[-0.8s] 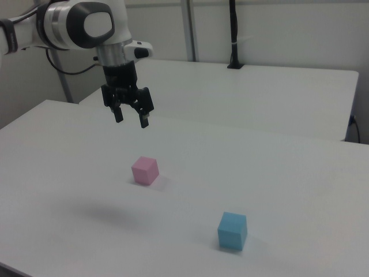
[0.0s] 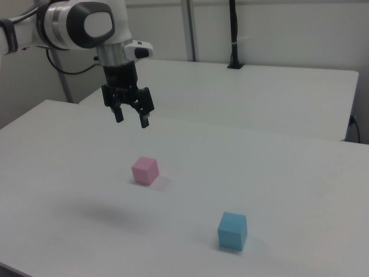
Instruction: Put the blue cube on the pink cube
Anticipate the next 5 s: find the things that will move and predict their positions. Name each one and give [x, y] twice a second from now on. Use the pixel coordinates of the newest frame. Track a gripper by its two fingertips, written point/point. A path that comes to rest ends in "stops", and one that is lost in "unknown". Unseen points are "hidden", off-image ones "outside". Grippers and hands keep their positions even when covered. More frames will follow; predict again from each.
blue cube: [232, 231] [232, 231] [232, 231] [232, 231] [231, 230] [215, 216] [180, 183] [145, 150] [140, 149] [139, 152] [139, 155]
gripper: [146, 127]/[122, 123] [168, 142]/[141, 138] [221, 174]/[190, 170] [245, 210]/[213, 207] [246, 233]/[215, 232] [235, 226]/[215, 224] [187, 168]/[170, 165] [150, 151]/[135, 149] [145, 155]/[130, 153] [145, 158]/[131, 156] [147, 157]/[130, 155]

